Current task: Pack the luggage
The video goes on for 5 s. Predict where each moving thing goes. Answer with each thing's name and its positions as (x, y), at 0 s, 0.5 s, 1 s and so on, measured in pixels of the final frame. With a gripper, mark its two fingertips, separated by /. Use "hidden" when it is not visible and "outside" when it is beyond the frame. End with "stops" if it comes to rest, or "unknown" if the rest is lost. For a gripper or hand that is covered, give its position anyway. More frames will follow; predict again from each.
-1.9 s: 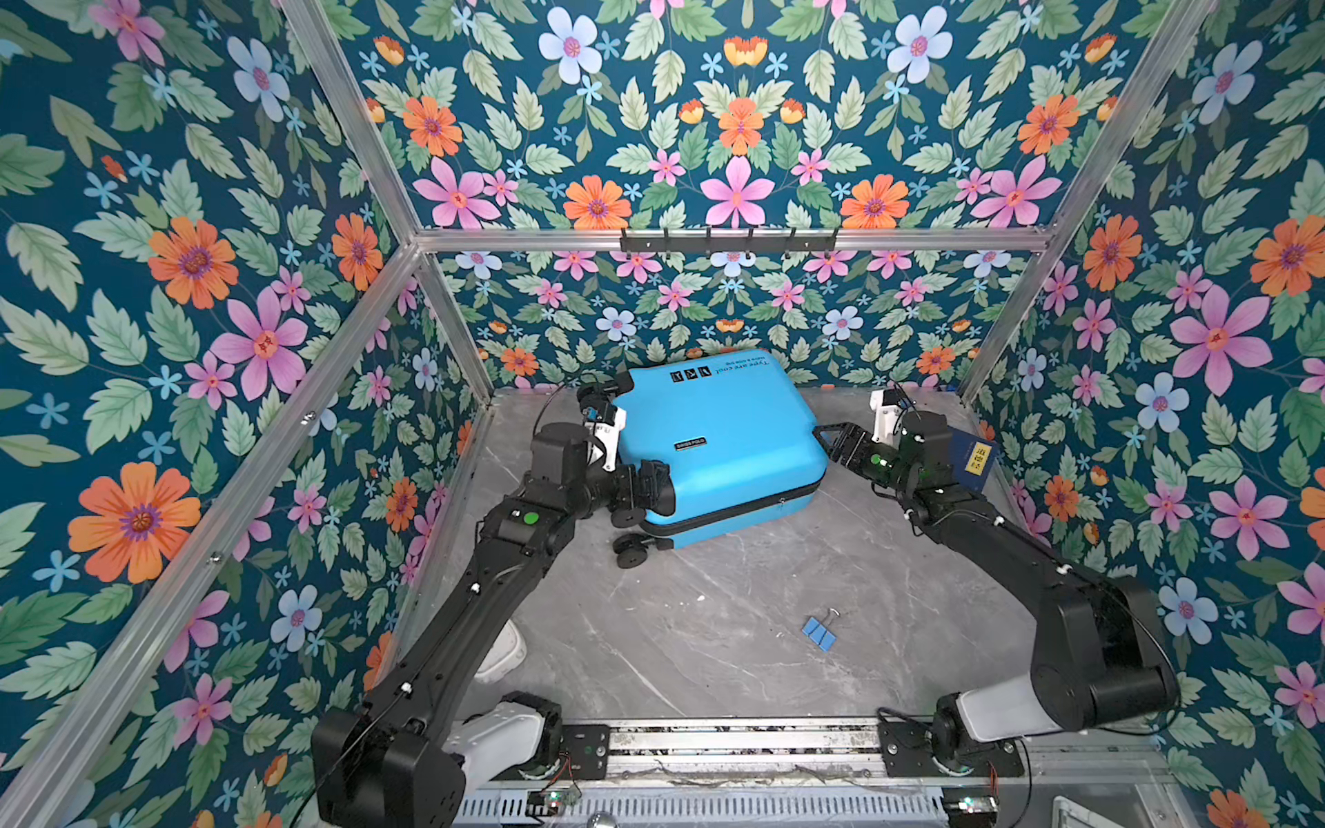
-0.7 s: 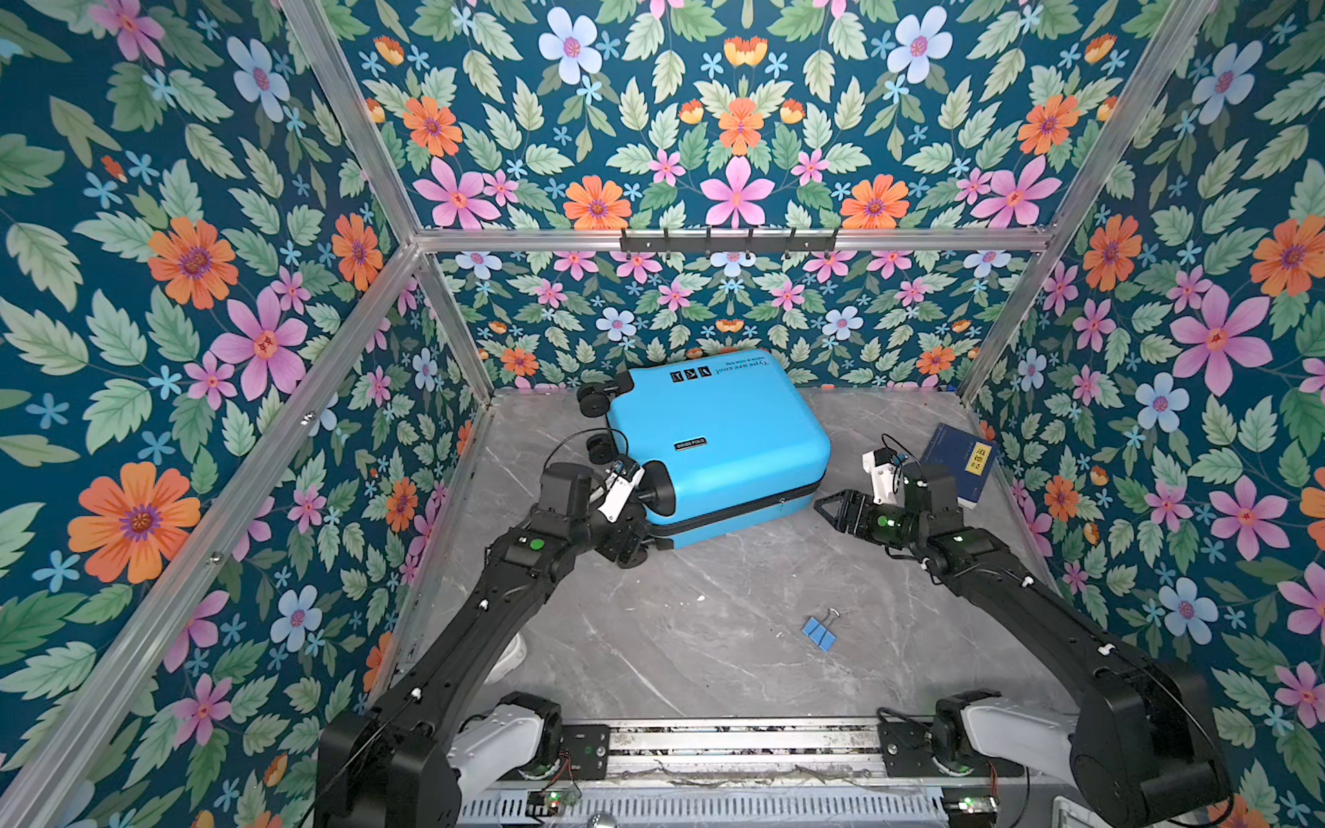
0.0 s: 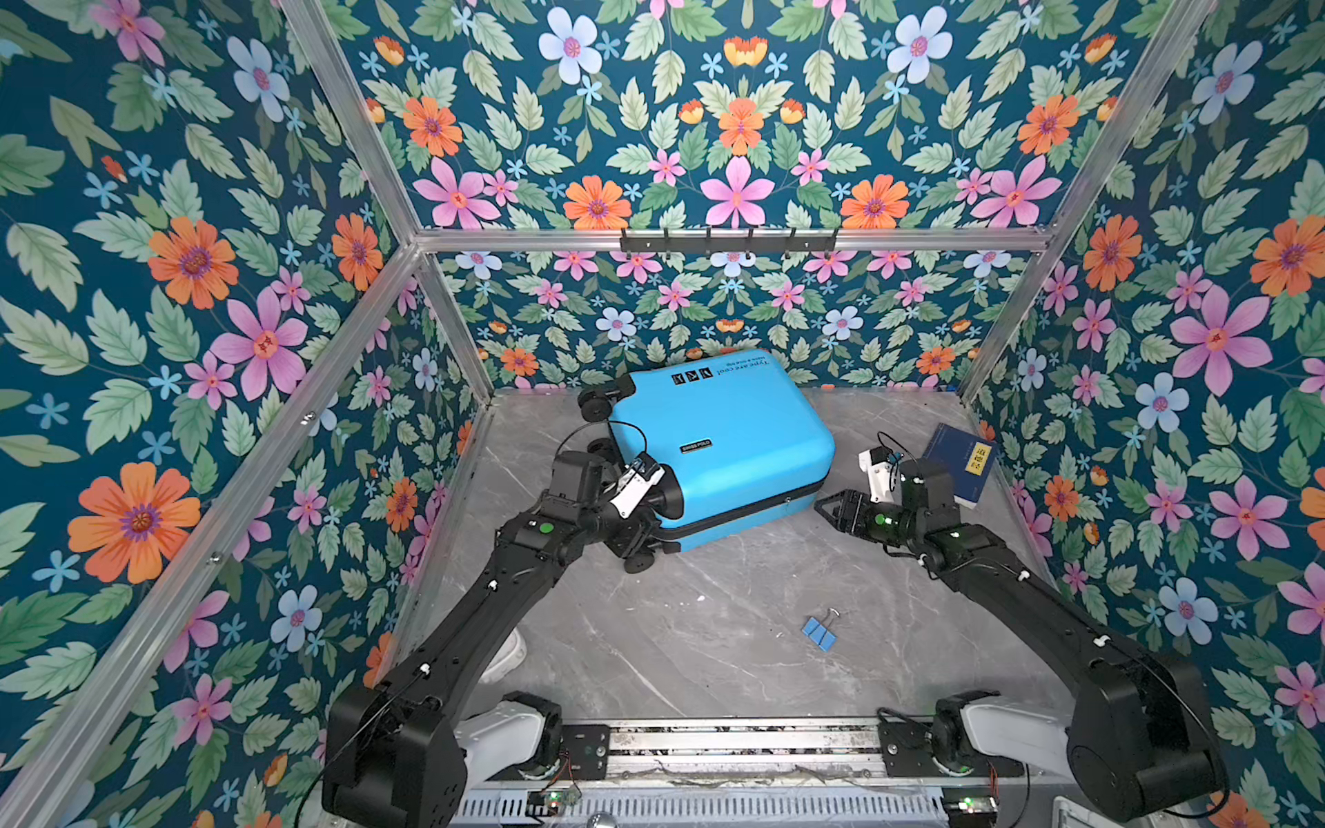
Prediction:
robot's left gripper: (639, 503)/(660, 523) (644, 504)/(665, 525) (641, 503)/(663, 521) (642, 501)/(664, 519) (642, 499)/(664, 516) (642, 499)/(663, 516) (643, 498)/(663, 515) (649, 489)/(657, 495) (629, 520)/(662, 548) stops
robot's right gripper: (815, 505)/(832, 511) (804, 516)/(824, 520) (803, 518)/(821, 518) (785, 503)/(802, 499) (781, 507)/(795, 503) (785, 514)/(810, 508) (799, 515)/(841, 508) (792, 513)/(822, 503) (789, 526)/(819, 512) (788, 530)/(818, 517) (794, 536)/(821, 525)

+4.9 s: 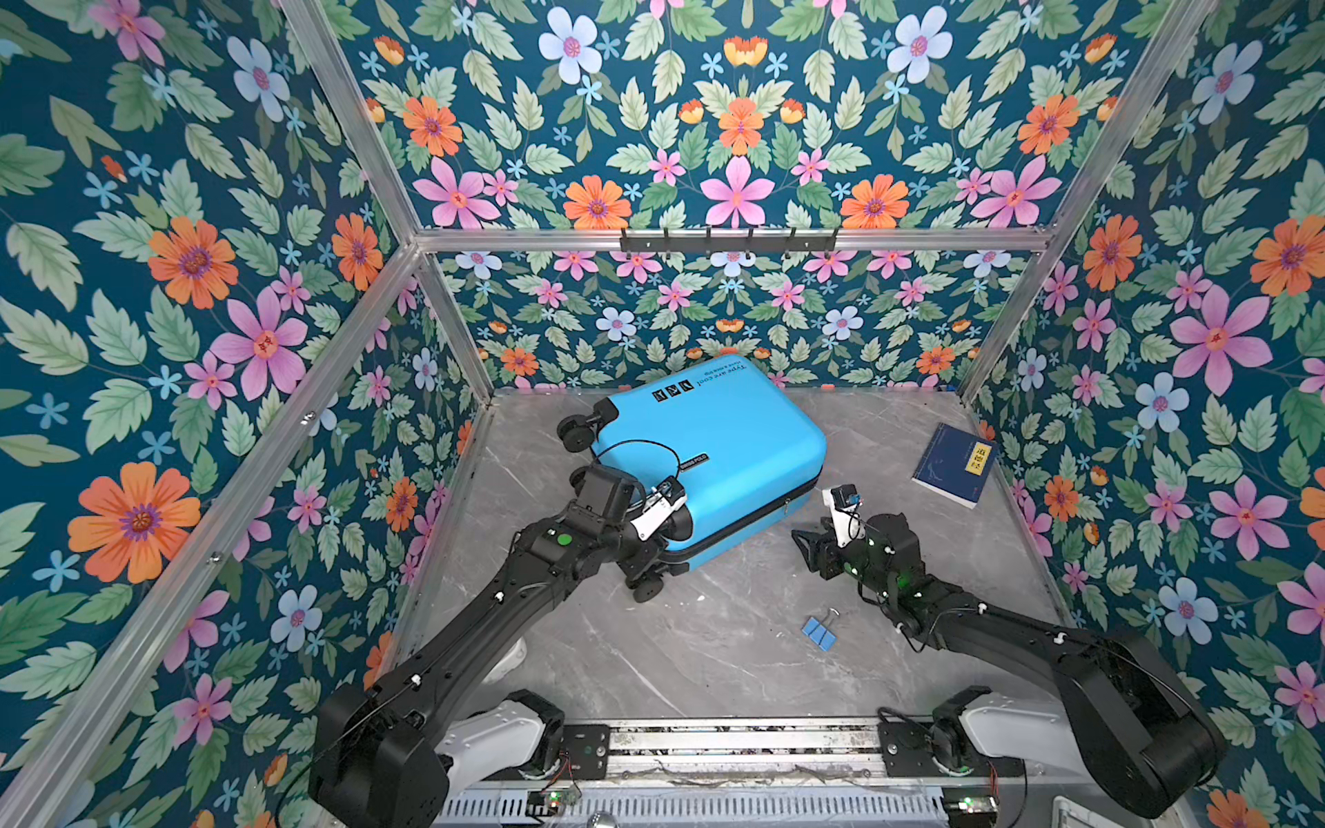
blue wheeled suitcase: (708, 460) (696, 464) (689, 465) stops
robot's right gripper: (792, 534)/(820, 523) (790, 525)/(816, 513) (772, 505)/(792, 493) (768, 505)/(782, 497) (770, 500)/(778, 495) (772, 499)/(775, 497) (774, 500)/(777, 498) (791, 491)/(794, 490) (801, 483)/(802, 483) stops

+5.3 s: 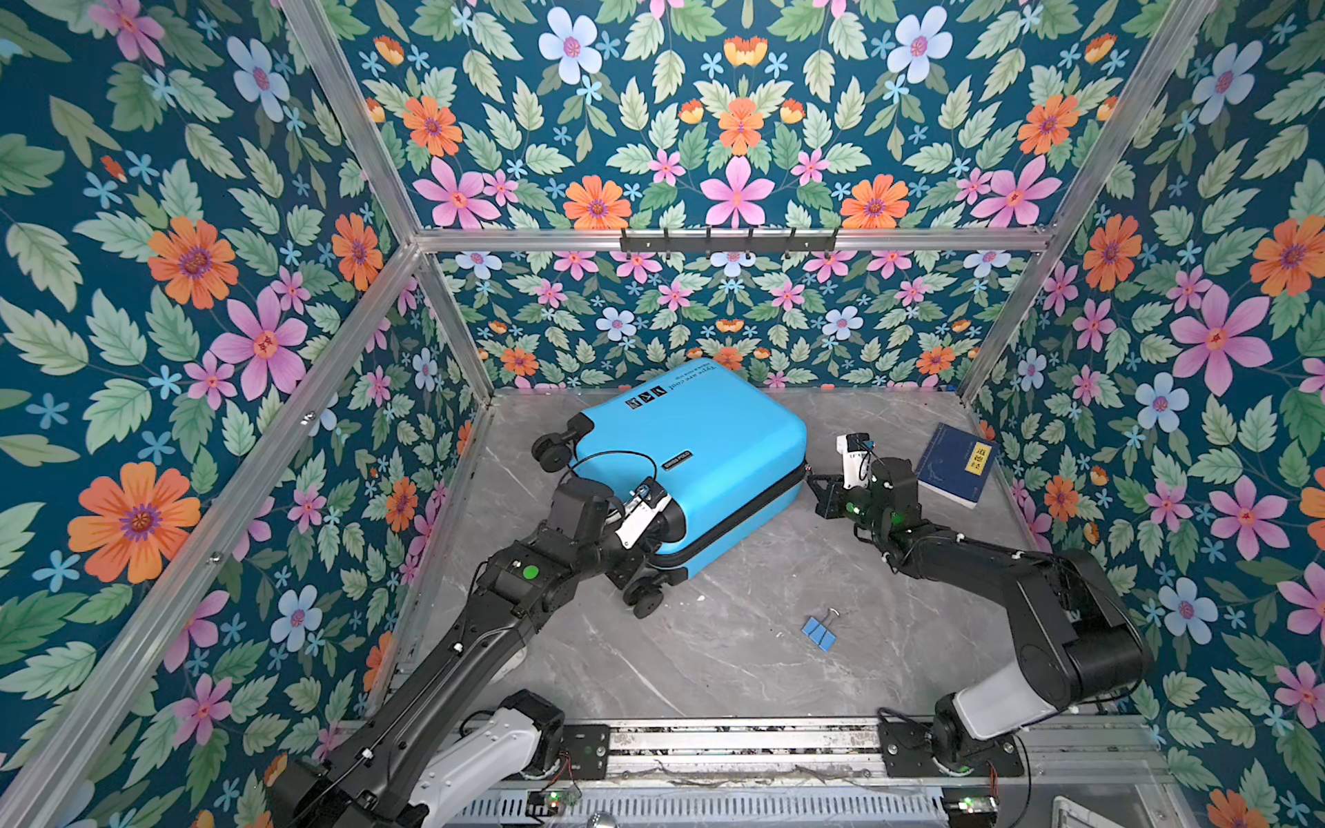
blue wheeled suitcase: (685, 468) (691, 468) (681, 474) (658, 484) (656, 484) (659, 487) stops
robot's left gripper: (642, 528)/(658, 544) (622, 511)/(657, 539) (610, 461)/(663, 485) (666, 444)/(717, 465) (740, 428)/(787, 451) (754, 434)/(777, 447) (763, 438)/(780, 448) (713, 421)/(760, 441) (579, 489)/(627, 482) (554, 509)/(586, 493) (545, 485)/(568, 471)
robot's right gripper: (811, 478)/(812, 478) (814, 501)/(815, 501) (795, 518)/(796, 518) (772, 536)/(773, 536) (765, 536)/(767, 536) (773, 528)/(774, 528) (784, 510)/(785, 510) (784, 500)/(801, 502) (818, 461)/(847, 471) (801, 442)/(818, 460) (781, 440)/(791, 458)

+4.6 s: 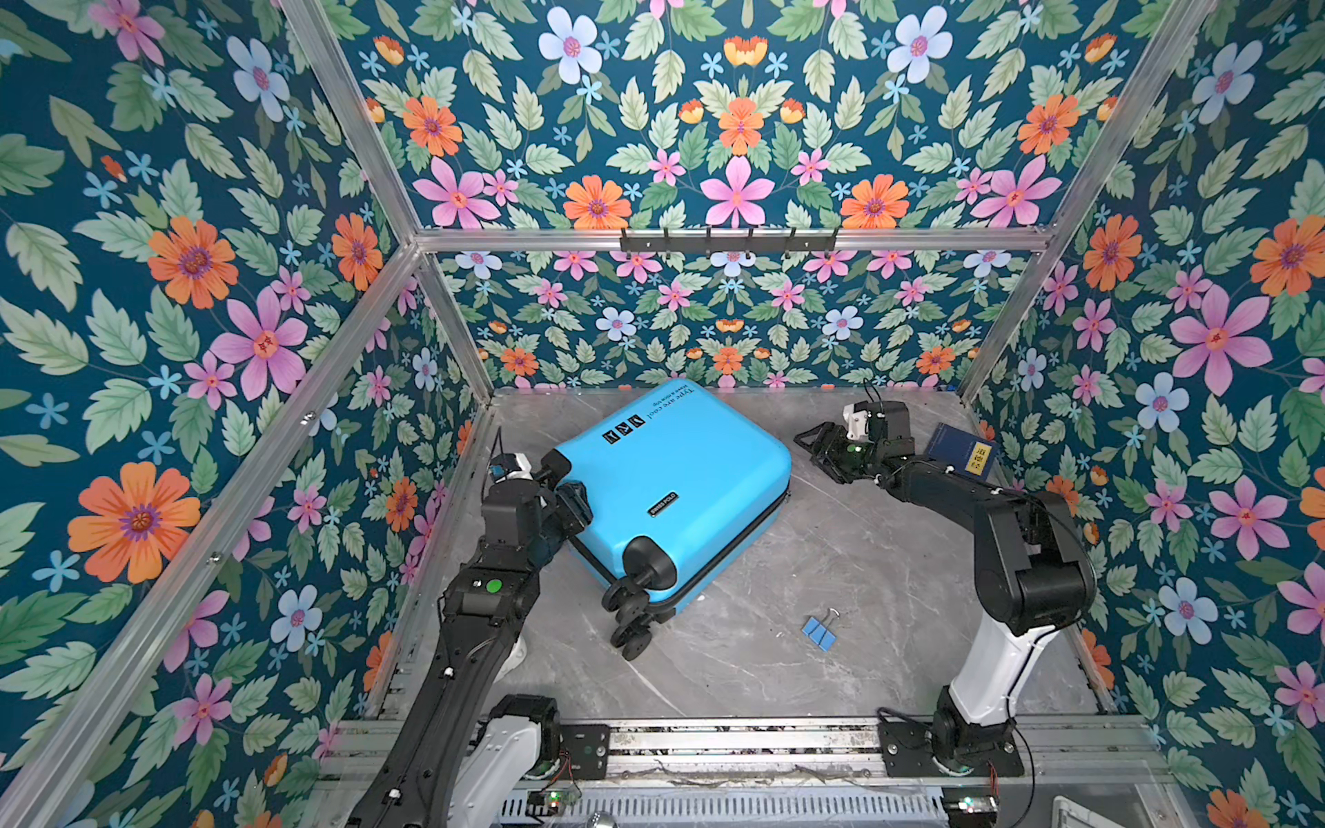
blue wheeled suitcase: (665, 497) (662, 494) (656, 490) (650, 484) (646, 495) (679, 489) (698, 491) (698, 491) (698, 491) (706, 473) (715, 456)
robot's left gripper: (552, 506)/(581, 490) (546, 481)/(568, 466) (547, 458)/(570, 444) (546, 431)/(575, 418) (578, 404)/(606, 396) (634, 386)/(658, 382) (627, 378)/(655, 369) (569, 466)/(605, 454) (576, 542)/(608, 528) (588, 512)/(618, 498) (597, 472)/(628, 459)
robot's right gripper: (797, 437)/(812, 456) (777, 446)/(787, 463) (778, 461)/(788, 478) (769, 486)/(783, 500) (743, 537)/(764, 545) (773, 546)/(808, 555) (831, 537)/(871, 557) (830, 495)/(872, 514) (843, 454)/(868, 477) (828, 465)/(849, 488) (825, 464)/(844, 487)

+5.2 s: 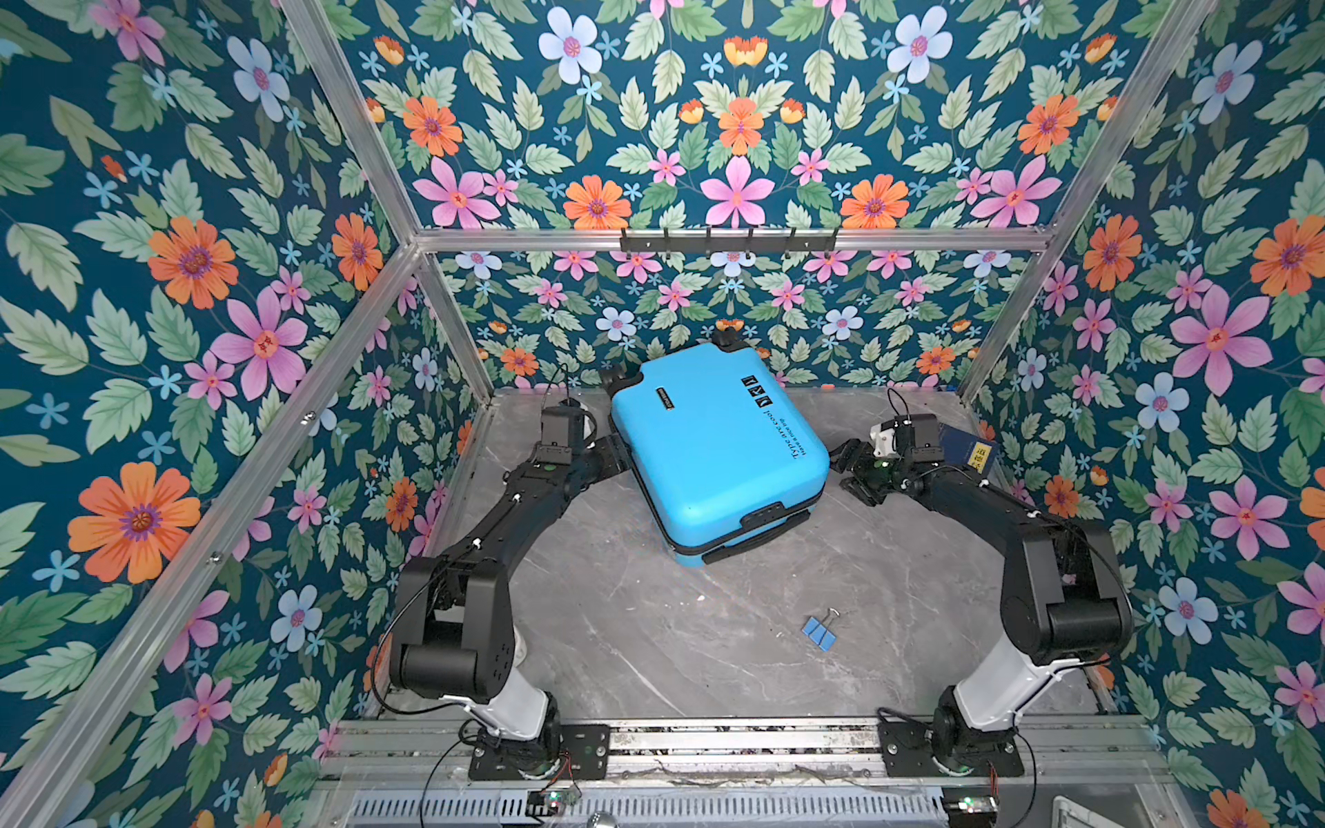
robot's left gripper: (602, 461)/(632, 449) (599, 455)/(629, 444) (608, 538)/(635, 532) (623, 572)/(648, 567) (631, 559)/(661, 563) (638, 549)/(666, 558) (640, 552)/(662, 557) (640, 540)/(665, 548) (643, 534)/(665, 542) (643, 520)/(663, 528) (660, 523)/(676, 533)
robot's right gripper: (820, 459)/(839, 482) (813, 448)/(832, 471) (839, 495)/(856, 518) (802, 507)/(818, 523) (792, 490)/(810, 508) (781, 528)/(799, 546) (771, 524)/(788, 542) (776, 499)/(791, 518) (778, 493)/(793, 513) (787, 496)/(802, 516) (794, 499)/(808, 518)

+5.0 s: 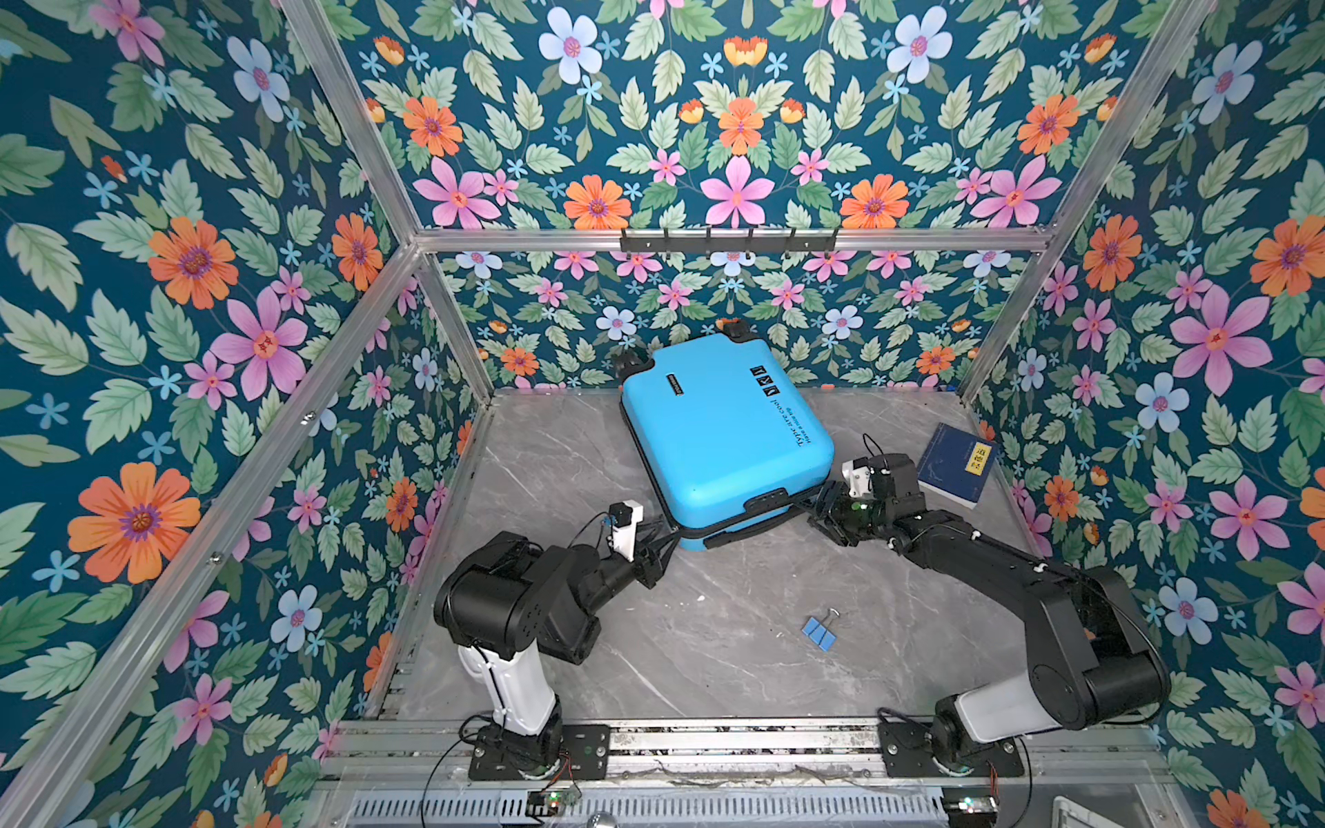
blue wheeled suitcase: (725, 435) (725, 435) (725, 435) (727, 435) (728, 435) (729, 435) (728, 435) (726, 435) (725, 435) (700, 435) (673, 439)
robot's left gripper: (660, 523)/(676, 533) (664, 535)/(682, 547) (669, 528)/(685, 539) (676, 532)/(684, 538) (682, 537)/(682, 537) (683, 538)/(683, 538) (694, 541)/(694, 541) (699, 544)/(699, 544) (700, 544)/(700, 544) (713, 549)/(713, 549) (724, 542)/(724, 542)
robot's right gripper: (794, 499)/(808, 518) (794, 501)/(809, 520) (798, 500)/(813, 519) (799, 502)/(815, 520) (799, 506)/(814, 525) (779, 519)/(792, 537) (775, 518)/(782, 530) (774, 521)/(775, 525) (763, 521)/(765, 525) (748, 522)/(750, 526) (737, 516)/(739, 520)

